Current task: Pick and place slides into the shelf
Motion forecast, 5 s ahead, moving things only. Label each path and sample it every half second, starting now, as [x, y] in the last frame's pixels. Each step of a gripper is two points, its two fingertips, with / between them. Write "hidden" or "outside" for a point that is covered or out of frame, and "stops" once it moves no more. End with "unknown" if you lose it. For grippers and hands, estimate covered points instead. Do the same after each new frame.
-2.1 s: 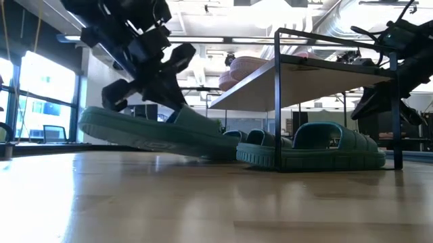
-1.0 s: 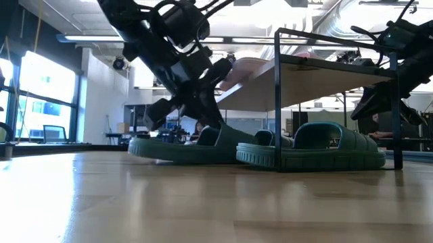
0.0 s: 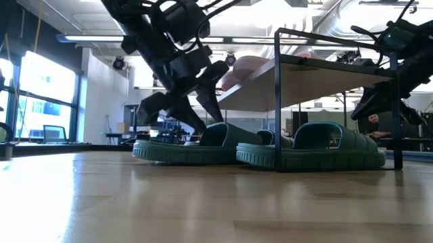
green slide sandal: [202, 146] [202, 146] [202, 146] [202, 146] [202, 146] [215, 146] [232, 146] [248, 146] [267, 145] [274, 145] [278, 145]
robot's left gripper: [221, 124]/[208, 134] [193, 102]/[183, 107] [101, 83]/[97, 81] [109, 127]/[109, 127] [125, 142]/[125, 142] [141, 157]/[141, 157] [169, 148]/[169, 148] [183, 145]/[183, 145] [208, 152]/[208, 152] [216, 148]/[216, 149] [224, 150]/[224, 150]
robot's right gripper: [352, 118]/[352, 118] [352, 118]/[352, 118] [354, 120]/[354, 120] [358, 123]/[358, 123] [361, 125]/[361, 125] [376, 130]/[376, 130] [380, 129]/[380, 129] [378, 130]/[378, 130] [367, 125]/[367, 125] [356, 130]/[356, 130] [353, 136]/[353, 136]

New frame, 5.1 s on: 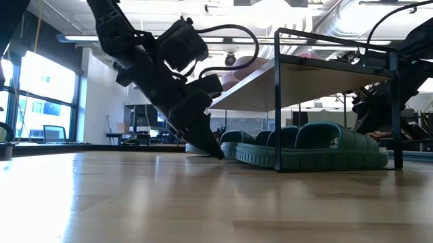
robot's left gripper: [222, 157]/[222, 157] [221, 157]/[221, 157] [231, 150]/[231, 150] [236, 147]/[236, 147] [232, 150]/[232, 150] [227, 145]/[227, 145] [213, 115]/[213, 115] [211, 113]/[211, 113] [182, 126]/[182, 126] [171, 131]/[171, 131] [179, 144]/[179, 144]
robot's right gripper: [353, 136]/[353, 136] [358, 138]/[358, 138] [369, 142]/[369, 142] [367, 141]/[367, 141] [365, 140]/[365, 140] [348, 134]/[348, 134] [336, 129]/[336, 129] [320, 128]/[320, 128] [323, 135]/[323, 135] stops

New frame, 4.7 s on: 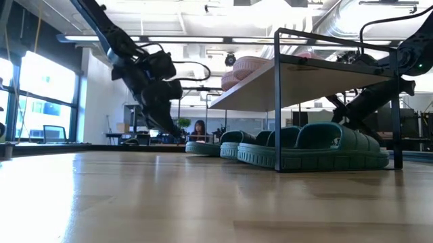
green slide sandal: [229, 144] [229, 144] [234, 144] [238, 144] [239, 144] [239, 144] [239, 144] [241, 144] stops
robot's left gripper: [175, 136]/[175, 136] [185, 144]/[185, 144] [191, 149]/[191, 149] [195, 149]/[195, 149] [195, 148]/[195, 148] [195, 143]/[195, 143] [195, 138]/[195, 138] [201, 149]/[201, 149] [205, 146]/[205, 146] [204, 144]/[204, 144] [199, 145]/[199, 145]
robot's right gripper: [322, 137]/[322, 137] [322, 137]/[322, 137] [322, 137]/[322, 137] [322, 137]/[322, 137] [321, 137]/[321, 137] [320, 136]/[320, 136] [319, 135]/[319, 135] [318, 134]/[318, 134] [318, 133]/[318, 133] [318, 133]/[318, 133] [314, 126]/[314, 126]

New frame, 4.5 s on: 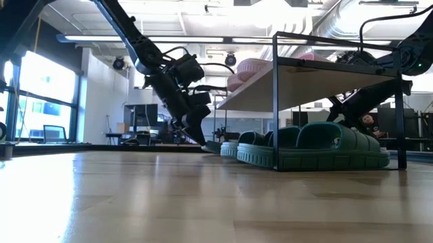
green slide sandal: [272, 144] [272, 144] [272, 144] [272, 144] [272, 144] [272, 144] [272, 144] [272, 144] [264, 144] [260, 144] [260, 144]
robot's left gripper: [204, 144]/[204, 144] [199, 145]/[199, 145] [202, 129]/[202, 129] [209, 124]/[209, 124] [216, 115]/[216, 115] [216, 114]/[216, 114] [200, 131]/[200, 131] [191, 139]/[191, 139] [195, 139]/[195, 139] [198, 142]/[198, 142] [192, 143]/[192, 143]
robot's right gripper: [318, 133]/[318, 133] [314, 126]/[314, 126] [324, 106]/[324, 106] [353, 80]/[353, 80] [327, 108]/[327, 108] [319, 123]/[319, 123] [327, 140]/[327, 140] [323, 150]/[323, 150] [309, 151]/[309, 151] [307, 150]/[307, 150] [311, 149]/[311, 149]

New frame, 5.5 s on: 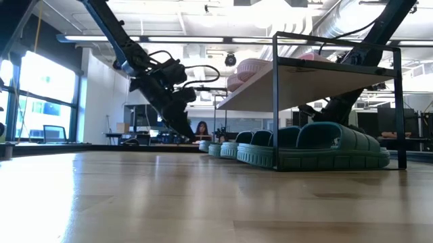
robot's left gripper: [195, 139]/[195, 139] [194, 139]/[194, 139] [192, 140]/[192, 140] [205, 132]/[205, 132] [206, 136]/[206, 136] [186, 150]/[186, 150] [203, 143]/[203, 143] [206, 135]/[206, 135] [207, 135]/[207, 135] [205, 132]/[205, 132] [207, 90]/[207, 90]
robot's right gripper: [312, 146]/[312, 146] [318, 136]/[318, 136] [334, 115]/[334, 115] [338, 111]/[338, 111] [327, 100]/[327, 100] [327, 100]/[327, 100] [322, 96]/[322, 96] [307, 95]/[307, 95] [312, 98]/[312, 98] [319, 92]/[319, 92] [325, 74]/[325, 74]

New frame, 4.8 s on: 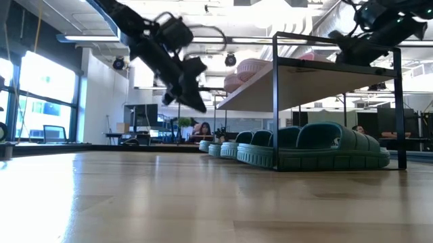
robot's left gripper: [206, 114]/[206, 114] [212, 35]/[212, 35] outside outside outside outside outside outside outside outside [108, 2]/[108, 2]
robot's right gripper: [323, 84]/[323, 84] [326, 36]/[326, 36] outside outside outside outside outside outside outside [352, 1]/[352, 1] [348, 4]/[348, 4]

